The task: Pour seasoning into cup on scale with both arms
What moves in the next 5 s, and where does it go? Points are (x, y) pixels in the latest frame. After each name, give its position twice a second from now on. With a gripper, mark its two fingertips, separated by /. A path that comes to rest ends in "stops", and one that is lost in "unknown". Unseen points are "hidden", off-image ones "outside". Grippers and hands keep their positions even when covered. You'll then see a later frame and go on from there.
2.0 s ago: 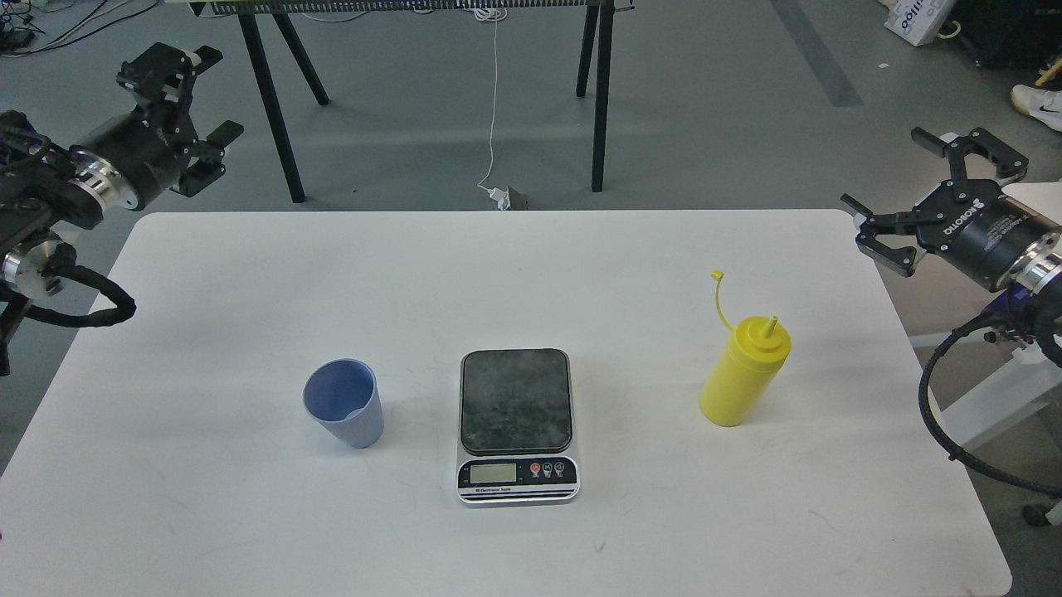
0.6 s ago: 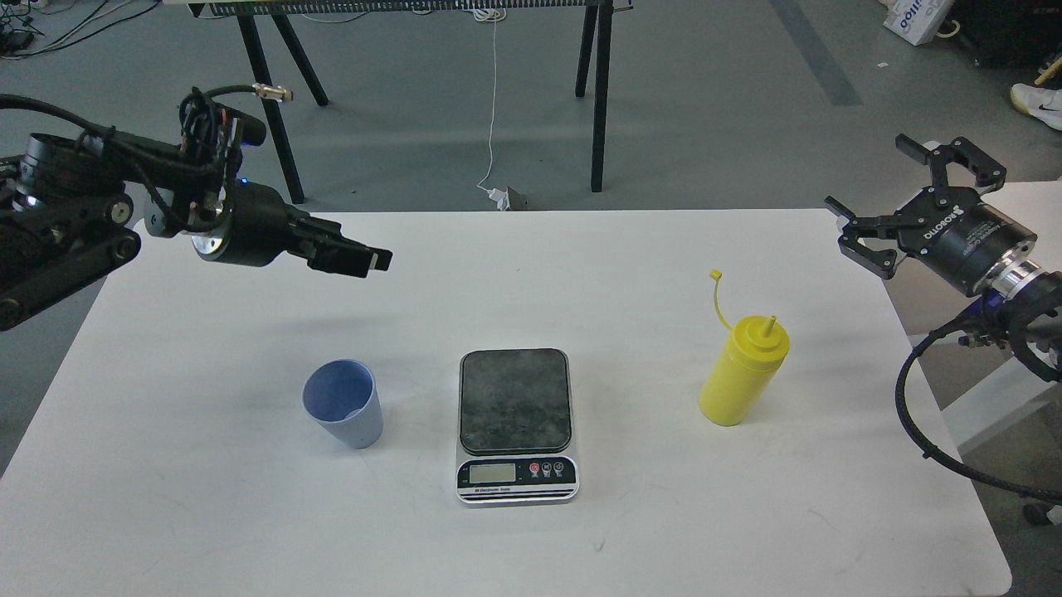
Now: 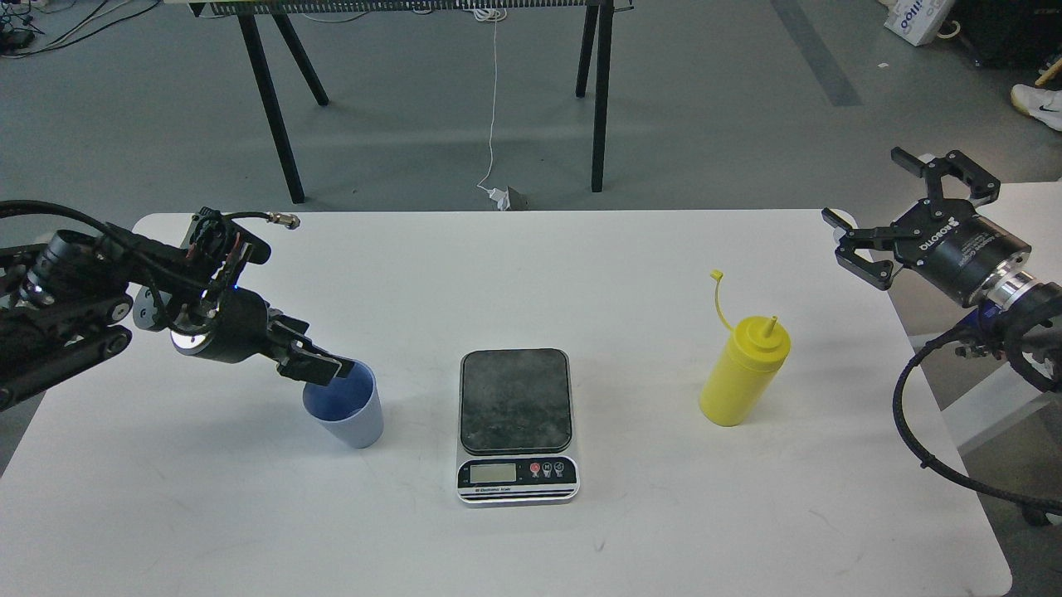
blue plastic cup: (343, 403) (343, 403) (343, 403) (340, 398) (472, 344) (503, 349) (511, 359) (510, 370) stops
robot's left gripper: (349, 368)/(308, 332) (341, 393)/(305, 364) (327, 392)/(325, 390) (331, 370)/(331, 370) (470, 302)/(470, 302) (490, 333)/(490, 333) (501, 354)/(475, 329) (492, 269)/(448, 251) (384, 62)/(357, 106) (417, 77)/(389, 119) (411, 79)/(384, 121)
robot's right gripper: (894, 150)/(829, 204) (898, 154)/(833, 208) (900, 164)/(835, 217) (899, 170)/(835, 223) (901, 173)/(837, 226) (908, 172)/(843, 223) (910, 172)/(844, 224) (942, 144)/(869, 195) (995, 323)/(924, 356) (852, 401)/(797, 437) (802, 388)/(750, 422)

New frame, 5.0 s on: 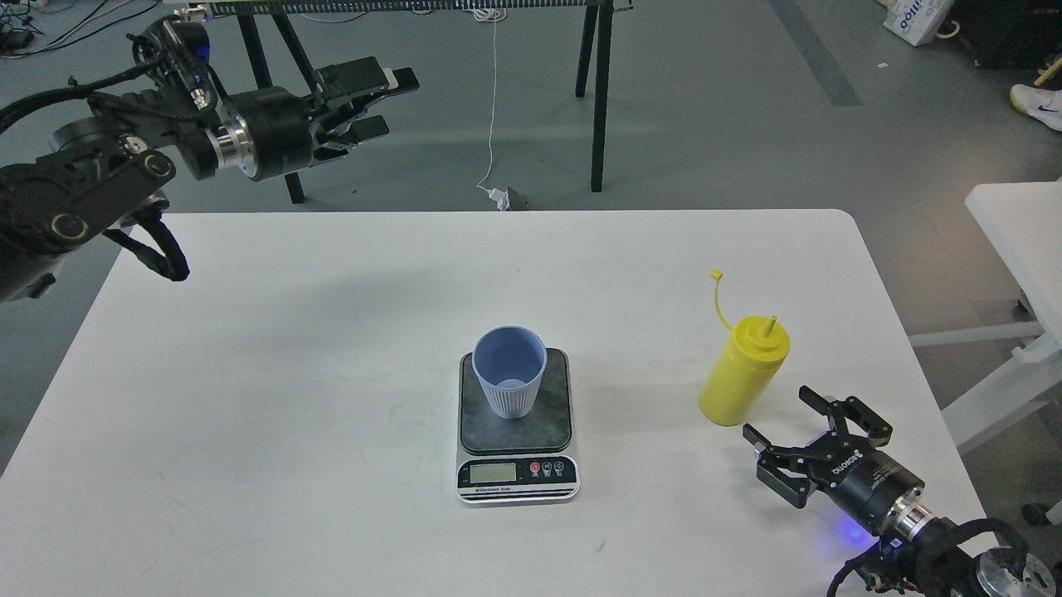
yellow squeeze bottle: (743, 371) (743, 371) (735, 299) (724, 200) (649, 151) (569, 166) (532, 201) (530, 224) (625, 126) (781, 81) (778, 322)
robot's left gripper: (412, 79)/(384, 121) (412, 90)/(385, 131) (406, 98)/(379, 138) (402, 95)/(376, 137) (303, 87)/(309, 148) (229, 112)/(251, 174) (229, 117)/(251, 178) (230, 117)/(252, 179) (236, 121)/(257, 183) (237, 127)/(255, 188) (242, 128)/(260, 189)
robot's right gripper: (804, 389)/(751, 423) (787, 375)/(735, 404) (741, 369)/(715, 383) (754, 284)/(753, 284) (634, 131)/(634, 133) (567, 128)/(569, 129) (523, 169)/(526, 170) (522, 189)/(524, 190) (556, 102)/(558, 105) (795, 88)/(791, 91) (774, 335)/(766, 341)

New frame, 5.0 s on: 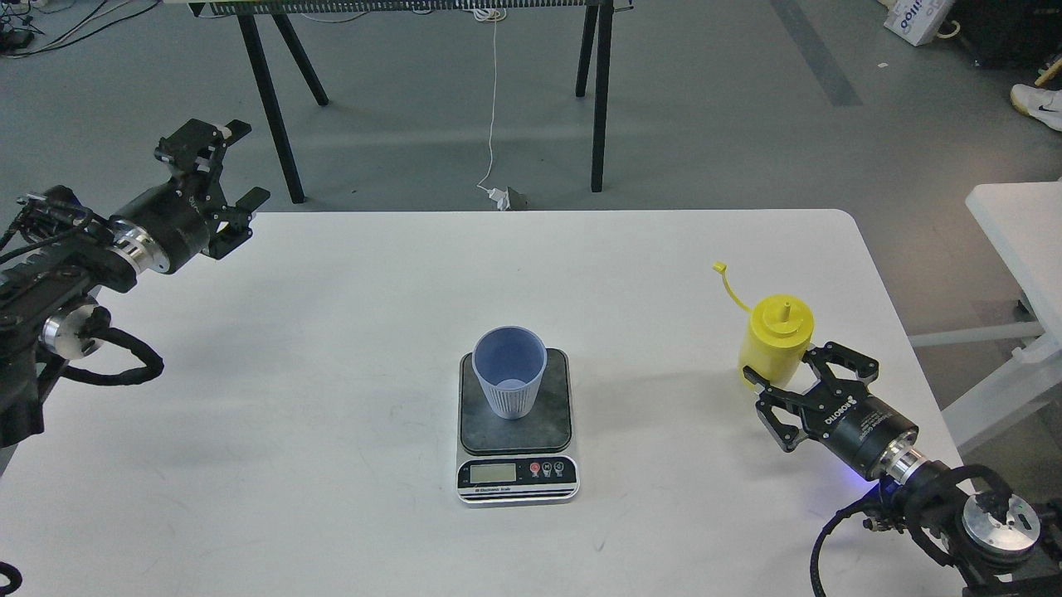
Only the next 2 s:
yellow squeeze bottle: (775, 343) (753, 367) (756, 380) stops
robot's right gripper: (771, 341)/(761, 349) (766, 357)/(724, 392) (778, 376)/(729, 416) (891, 344)/(833, 389) (883, 165)/(818, 213)

